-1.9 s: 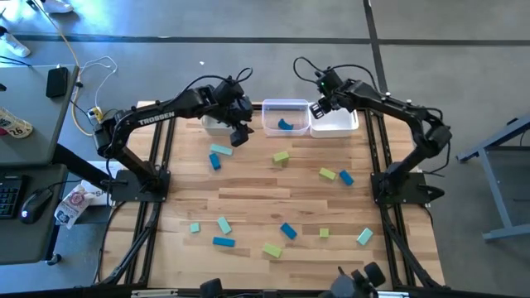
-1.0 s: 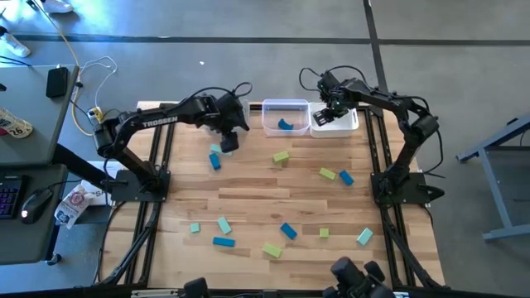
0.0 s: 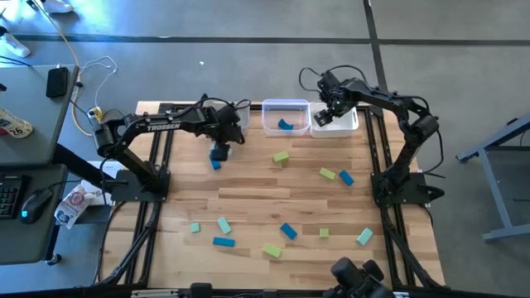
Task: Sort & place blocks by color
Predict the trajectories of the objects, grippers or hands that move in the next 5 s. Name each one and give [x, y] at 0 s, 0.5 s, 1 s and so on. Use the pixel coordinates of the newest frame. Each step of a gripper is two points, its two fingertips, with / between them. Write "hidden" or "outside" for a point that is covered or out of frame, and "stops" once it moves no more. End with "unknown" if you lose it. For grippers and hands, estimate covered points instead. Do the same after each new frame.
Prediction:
robot's left gripper: [231, 137]/[230, 146] [228, 139]/[226, 149] [226, 144]/[224, 153] [226, 144]/[223, 153] [227, 147]/[225, 154] [226, 148]/[224, 155] [228, 151]/[227, 155] [234, 145]/[233, 150] [233, 114]/[233, 118] [228, 113]/[229, 118] [228, 117]/[229, 122]
robot's right gripper: [326, 120]/[334, 115] [326, 113]/[335, 107] [327, 112]/[336, 106] [327, 112]/[336, 106] [327, 112]/[336, 106] [327, 112]/[336, 106] [326, 115]/[335, 109] [322, 125]/[330, 118] [318, 151]/[325, 142] [323, 171]/[330, 163] [334, 185]/[342, 177]

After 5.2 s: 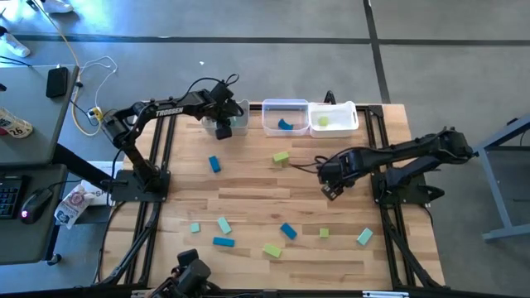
blue block: hidden hidden hidden hidden [346, 177] [346, 177] [346, 177] hidden hidden [298, 122] [295, 104]
robot's left gripper: [228, 117]/[229, 122] [226, 117]/[228, 125] [228, 109]/[231, 119] [239, 117]/[241, 126] [249, 134]/[249, 144] [252, 142]/[252, 152] [252, 142]/[252, 152] [250, 137]/[251, 148] [243, 137]/[244, 148] [244, 145]/[244, 156] [252, 145]/[252, 156]
robot's right gripper: [335, 188]/[344, 180] [336, 190]/[345, 182] [336, 187]/[345, 180] [341, 181]/[350, 173] [346, 179]/[355, 171] [345, 180]/[353, 173] [344, 185]/[352, 179] [343, 181]/[347, 178] [321, 157]/[325, 154] [297, 127]/[300, 124] [293, 109]/[296, 106]

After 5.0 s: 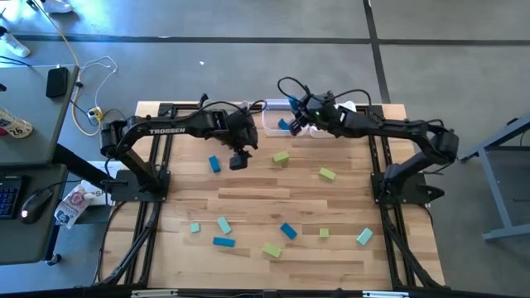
blue block: [295, 104] [293, 109] [293, 116] [295, 121] [297, 124] [297, 124] [297, 124] hidden hidden hidden hidden
robot's left gripper: [252, 145]/[252, 156] [257, 147]/[257, 158] [262, 150]/[262, 161] [263, 149]/[263, 161] [264, 147]/[265, 160] [272, 150]/[274, 163] [274, 151]/[277, 163] stops
robot's right gripper: [293, 109]/[296, 106] [293, 117]/[296, 114] [292, 121]/[296, 119] [290, 119]/[297, 114] [291, 106]/[299, 100] [296, 106]/[304, 99] [296, 109]/[304, 103] [296, 111]/[304, 104] [294, 114]/[301, 107] stops

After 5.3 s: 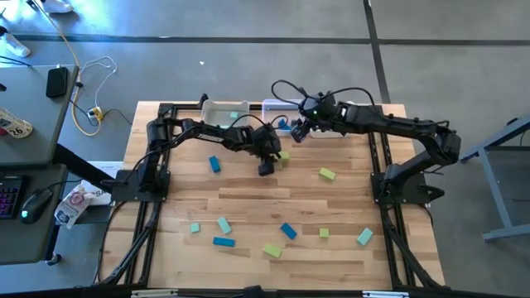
long lime green block: [282, 156] [281, 155] [285, 156] [289, 159] [293, 161] [296, 159] hidden hidden hidden hidden hidden
robot's left gripper: [276, 155]/[277, 160] [276, 154]/[276, 158] [280, 154]/[280, 159] [286, 159]/[286, 164] [293, 159]/[293, 164] [295, 157]/[296, 163] [291, 154]/[291, 164] [274, 148]/[275, 159] [279, 170]/[277, 181] [282, 186]/[277, 197] [282, 193]/[277, 205]
robot's right gripper: [293, 121]/[300, 114] [293, 143]/[297, 134] [294, 156]/[295, 146] [293, 164]/[293, 154] [299, 167]/[299, 156] [300, 163]/[300, 157] [307, 156]/[309, 151] [323, 129]/[327, 125] [326, 116]/[331, 113] [326, 122]/[330, 120] [325, 124]/[333, 119]

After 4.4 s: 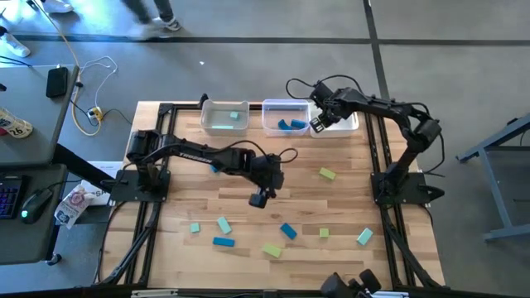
robot's left gripper: [281, 183]/[277, 195] [283, 193]/[278, 205] [272, 182]/[268, 194] [258, 176]/[255, 187] [252, 162]/[251, 174] [251, 151]/[251, 162] stops
robot's right gripper: [326, 121]/[330, 118] [325, 124]/[332, 119] [318, 125]/[326, 119] [309, 152]/[316, 145] [301, 180]/[308, 172] [295, 206]/[300, 197] [285, 220]/[291, 211] [285, 228]/[291, 219] [284, 231]/[290, 223] stops

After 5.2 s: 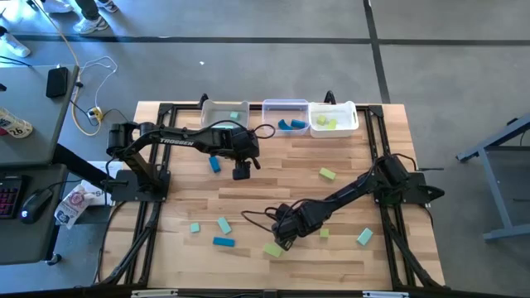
robot's left gripper: [250, 151]/[251, 162] [248, 151]/[248, 163] [248, 149]/[249, 160] [248, 149]/[249, 160] [249, 149]/[249, 160] [248, 150]/[249, 161] [246, 155]/[247, 166] [236, 168]/[235, 179] [233, 177]/[230, 188] [231, 182]/[227, 193] [226, 208]/[218, 218]
robot's right gripper: [288, 228]/[292, 222] [289, 214]/[292, 210] [293, 179]/[296, 175] [296, 137]/[300, 133] [292, 115]/[295, 112] [288, 115]/[291, 112] [289, 119]/[292, 116] [290, 122]/[295, 117] [289, 119]/[295, 113] [280, 127]/[286, 120] [273, 145]/[279, 137]

